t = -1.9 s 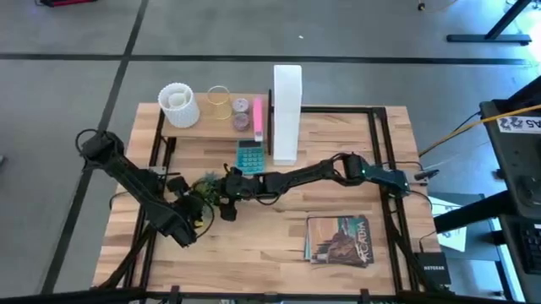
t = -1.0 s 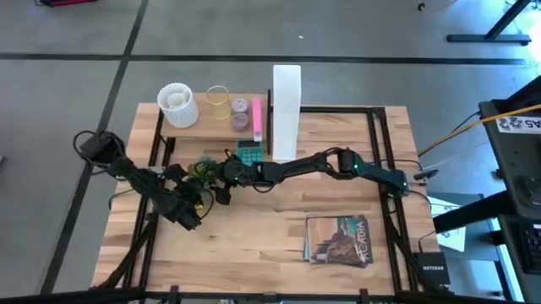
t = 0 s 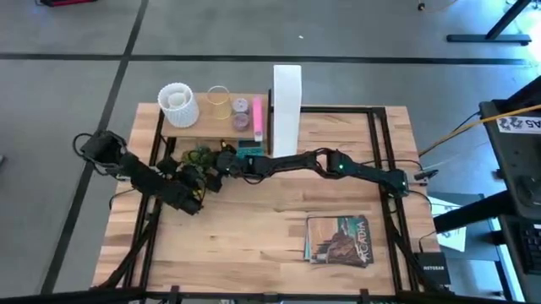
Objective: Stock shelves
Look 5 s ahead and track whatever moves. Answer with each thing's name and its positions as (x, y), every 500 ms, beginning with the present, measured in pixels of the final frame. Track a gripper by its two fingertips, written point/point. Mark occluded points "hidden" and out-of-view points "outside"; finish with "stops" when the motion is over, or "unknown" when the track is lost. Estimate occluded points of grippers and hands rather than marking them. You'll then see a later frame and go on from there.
left gripper: (192, 162)/(203, 167) (192, 160)/(203, 165) (186, 165)/(205, 170) (188, 181)/(209, 194) (195, 190)/(210, 202) (198, 185)/(207, 189) (192, 168)/(199, 169) (191, 160)/(196, 161) (194, 159)/(200, 161) (202, 168)/(207, 170) (210, 176)/(214, 180)
right gripper: (200, 158)/(199, 166) (200, 156)/(198, 166) (205, 156)/(197, 173) (213, 168)/(201, 191) (237, 191)/(224, 210) (267, 211)/(257, 221) (275, 209)/(272, 217) (274, 208)/(270, 216) (275, 212)/(272, 220) (280, 221)/(277, 228) (286, 230)/(282, 237)

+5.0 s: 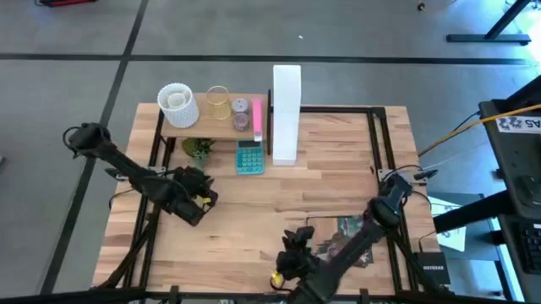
Acadia notebook: (339, 240) (339, 240) (339, 240) (339, 240) (339, 240) (339, 240) (337, 240) (331, 241) (325, 241) (307, 240) (289, 238)
left gripper: (210, 176)/(214, 180) (220, 198)/(223, 204) (230, 221)/(232, 229) (231, 220)/(234, 227) (232, 218)/(235, 225) stops
right gripper: (286, 230)/(282, 237) (298, 245)/(293, 253) (311, 260)/(304, 268) (319, 264)/(310, 270) (322, 262)/(312, 270) (321, 256)/(312, 266) (320, 254)/(312, 262) (317, 253)/(308, 259) (314, 253)/(304, 256) (304, 251)/(295, 252) (294, 249)/(287, 249)

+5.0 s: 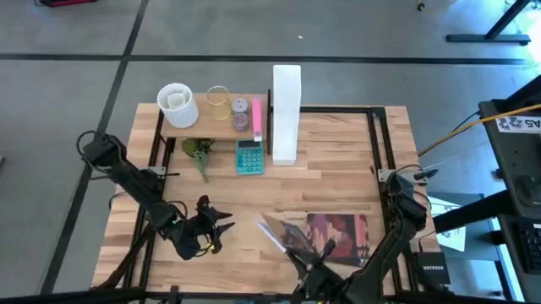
Acadia notebook: (289, 238) (266, 244) (252, 232) (253, 230) (250, 227) (249, 226) (249, 228) (249, 224) stops
left gripper: (233, 215)/(236, 223) (227, 217)/(229, 227) (215, 225)/(216, 237) (213, 230)/(213, 240) (212, 225)/(213, 234) (215, 224)/(217, 233) (218, 227)/(222, 237) (217, 223)/(229, 235) (217, 213)/(226, 228) (218, 207)/(227, 223) (219, 210)/(230, 225)
right gripper: (294, 249)/(287, 249) (262, 254)/(254, 256) (239, 244)/(234, 247) (254, 230)/(251, 234) (264, 220)/(261, 224) (264, 219)/(260, 223) (264, 221)/(260, 225) stops

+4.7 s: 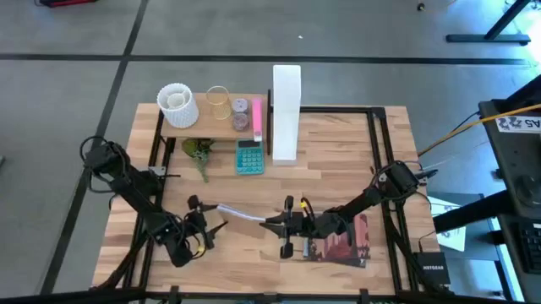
Acadia notebook: (249, 220) (245, 225) (240, 230) (240, 233) (240, 232) (268, 174) (286, 129) (288, 119) (291, 116) (291, 113) (287, 112)
left gripper: (219, 205)/(228, 221) (219, 214)/(231, 228) (220, 223)/(234, 234) (220, 225)/(234, 236) (220, 226)/(229, 237) (222, 220)/(224, 231) stops
right gripper: (263, 220)/(259, 224) (261, 223)/(258, 230) (259, 226)/(258, 236) (253, 231)/(256, 239) (259, 230)/(258, 236) (279, 186)/(274, 185) (290, 143)/(286, 141) (292, 133)/(287, 131) (296, 131)/(292, 128) (294, 128)/(290, 126) (289, 125)/(285, 124)

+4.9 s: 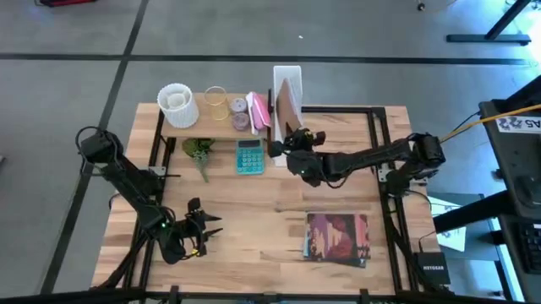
Acadia notebook: (287, 111) (285, 117) (284, 124) (282, 128) (280, 131) stops
left gripper: (222, 219)/(223, 229) (222, 219)/(223, 229) (222, 219)/(223, 229) (222, 219)/(223, 229) (222, 219)/(223, 229) (222, 219)/(223, 229) (222, 219)/(223, 229) (233, 206)/(235, 216) (256, 168)/(258, 178) (258, 130)/(263, 135) (252, 122)/(261, 128)
right gripper: (290, 124)/(286, 122) (287, 130)/(283, 129) (285, 136)/(280, 136) (281, 139)/(265, 144) (276, 141)/(249, 151) (277, 145)/(243, 167) (273, 155)/(252, 167) (267, 179)/(259, 191) (287, 210)/(280, 223) (288, 220)/(281, 233) (287, 220)/(279, 233)

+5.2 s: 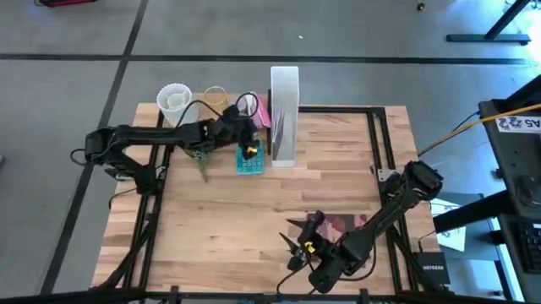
pink and purple notebook: (337, 236) (337, 236) (337, 236) (337, 236) (337, 237) (333, 237) (330, 237) (327, 239) stops
left gripper: (249, 122)/(260, 128) (249, 122)/(257, 126) (246, 123)/(256, 129) (243, 141)/(260, 153) (253, 207)/(256, 211) (254, 219)/(256, 223) (256, 232)/(255, 235) (256, 236)/(255, 240) stops
right gripper: (287, 220)/(279, 232) (287, 220)/(279, 233) (287, 221)/(279, 234) (292, 228)/(285, 240) (314, 251)/(307, 259) (314, 251)/(306, 257) (313, 251)/(305, 256) (312, 257)/(303, 262) (311, 262)/(303, 269) (312, 256)/(303, 260) (311, 248)/(302, 247)

